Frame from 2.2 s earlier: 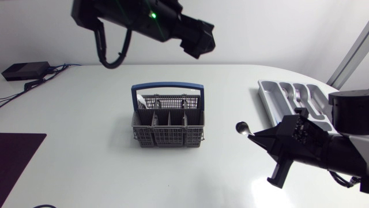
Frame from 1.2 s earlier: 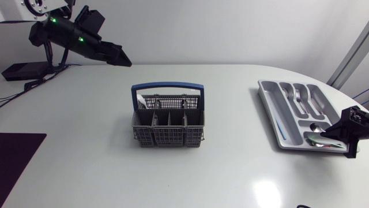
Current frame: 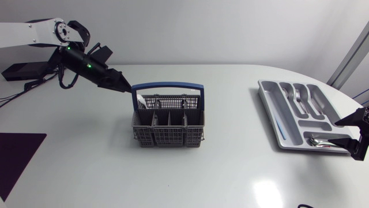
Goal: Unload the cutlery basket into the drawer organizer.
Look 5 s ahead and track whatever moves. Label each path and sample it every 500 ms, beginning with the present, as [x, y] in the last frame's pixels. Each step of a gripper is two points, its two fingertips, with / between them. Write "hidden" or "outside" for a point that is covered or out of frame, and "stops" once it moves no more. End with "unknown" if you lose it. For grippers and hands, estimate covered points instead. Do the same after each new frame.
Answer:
white plastic spoon: [147, 109] [147, 109] [147, 109] [147, 109] [148, 110] [148, 110] [148, 110] [147, 109] [147, 108] [145, 103] [145, 82]
robot's left gripper: [125, 90]/[134, 91] [138, 97]/[143, 97] [140, 96]/[143, 96] [143, 95]/[146, 95] [133, 92]/[137, 92] [134, 94]/[139, 94] [138, 97]/[143, 97] [140, 97]/[144, 97] [144, 97]/[144, 97] [142, 91]/[142, 91] [142, 68]/[142, 68]
robot's right gripper: [326, 143]/[333, 125] [308, 146]/[318, 125] [302, 150]/[312, 128] [301, 153]/[310, 132] [299, 156]/[308, 134] [296, 157]/[305, 135] [293, 156]/[301, 133] [291, 157]/[300, 134] stops

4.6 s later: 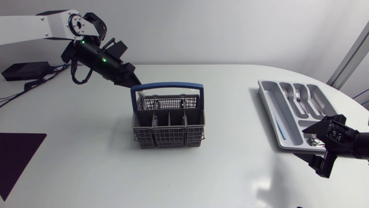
white plastic spoon: [145, 102] [144, 74] [170, 70] [204, 95] [215, 116] [220, 123] [229, 133] [276, 133] [323, 128] [331, 132] [325, 143]
robot's left gripper: [143, 88]/[143, 88] [140, 60]/[140, 60] [159, 43]/[159, 43] [207, 83]/[207, 83] [218, 107]/[218, 107] [218, 108]/[218, 108] [208, 78]/[217, 79] [163, 55]/[181, 60] [136, 64]/[154, 69] [118, 73]/[136, 81] [108, 92]/[125, 101]
robot's right gripper: [292, 156]/[302, 133] [292, 159]/[301, 135] [290, 141]/[302, 116] [247, 140]/[257, 109] [213, 136]/[219, 114] [212, 125]/[213, 122] [215, 136]/[215, 136] [272, 134]/[272, 134] [325, 128]/[325, 128] [334, 133]/[334, 133] [327, 148]/[332, 134]

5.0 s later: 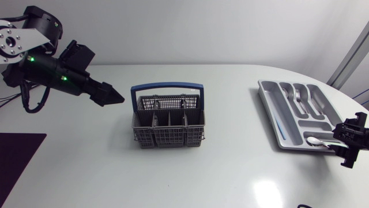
gray cutlery basket with blue handle: [168, 118] [168, 118] [168, 118] [172, 117] [176, 114] stops
robot's left gripper: [108, 92]/[125, 101] [103, 106]/[120, 117] [114, 112]/[130, 124] [125, 113]/[140, 126] [127, 109]/[142, 122] [125, 108]/[141, 121] [95, 97]/[114, 107] [71, 90]/[97, 101] [50, 95]/[82, 103] [47, 117]/[80, 121] [45, 126]/[77, 128]
robot's right gripper: [327, 148]/[332, 134] [306, 127]/[318, 106] [232, 131]/[243, 111] [210, 127]/[222, 109] [210, 128]/[222, 110] [211, 127]/[224, 109] [245, 123]/[262, 106] [271, 118]/[295, 103] [285, 126]/[316, 111] [289, 128]/[324, 121] [290, 129]/[323, 129]

